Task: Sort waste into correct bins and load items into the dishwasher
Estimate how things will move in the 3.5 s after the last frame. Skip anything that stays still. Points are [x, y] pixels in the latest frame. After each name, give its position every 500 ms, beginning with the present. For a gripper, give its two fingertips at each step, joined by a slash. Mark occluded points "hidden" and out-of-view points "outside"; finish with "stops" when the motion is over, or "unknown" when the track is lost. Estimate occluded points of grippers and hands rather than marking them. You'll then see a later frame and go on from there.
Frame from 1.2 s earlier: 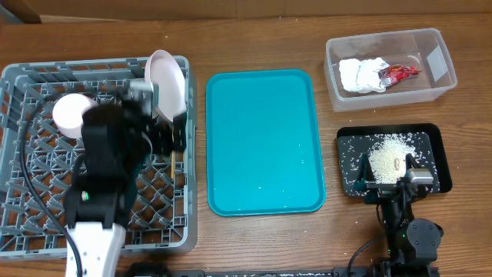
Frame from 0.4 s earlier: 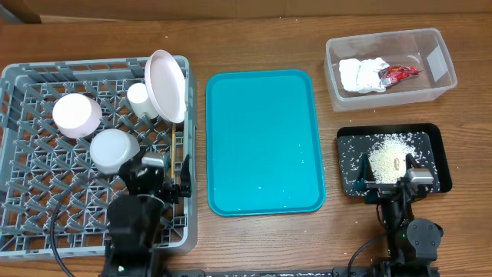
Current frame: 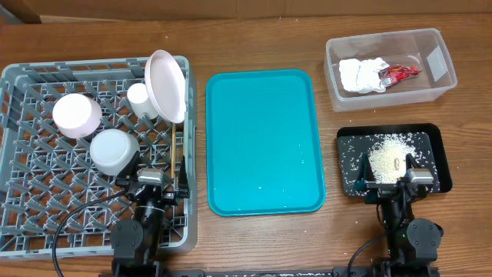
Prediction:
robot's left gripper: [139, 153]/[182, 157] [138, 161]/[181, 165] stops

